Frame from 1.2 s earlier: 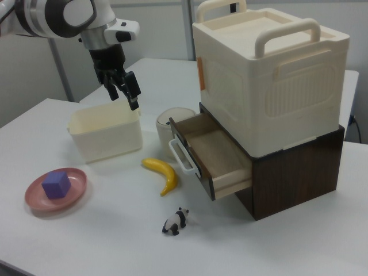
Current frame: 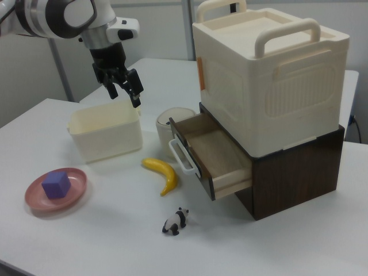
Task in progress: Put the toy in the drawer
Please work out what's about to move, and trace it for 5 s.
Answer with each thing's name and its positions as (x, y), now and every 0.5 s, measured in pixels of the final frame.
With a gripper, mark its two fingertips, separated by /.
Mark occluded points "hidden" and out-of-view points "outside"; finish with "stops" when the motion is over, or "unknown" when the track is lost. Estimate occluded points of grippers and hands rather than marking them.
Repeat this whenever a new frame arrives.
black and white toy panda: (175, 221) (175, 221) (175, 221) (175, 221) (175, 221) (175, 221) (178, 222) (181, 222) (180, 214) (175, 200) (169, 184)
gripper: (137, 106)/(116, 98) (137, 107)/(116, 100) (139, 134)/(119, 130) (146, 169)/(124, 167) (163, 191)/(141, 189) (180, 218)/(159, 216) (187, 232)/(166, 232) (193, 223)/(175, 223) (194, 222)/(180, 222) (192, 225)/(184, 225) (176, 187)/(168, 188)

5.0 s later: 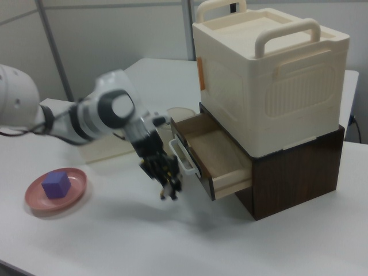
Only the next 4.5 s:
black and white toy panda: (170, 187) (150, 136) (175, 119) (199, 130) (212, 143) (215, 154) (219, 166) (221, 171) stops
gripper: (178, 190)/(170, 191) (155, 138)/(148, 137) (179, 120)/(172, 117) (207, 126)/(201, 122) (214, 127)/(201, 116) (205, 129)/(192, 118) (156, 115)/(136, 108) (119, 104)/(102, 98) (125, 105)/(104, 100) (131, 109)/(109, 105)

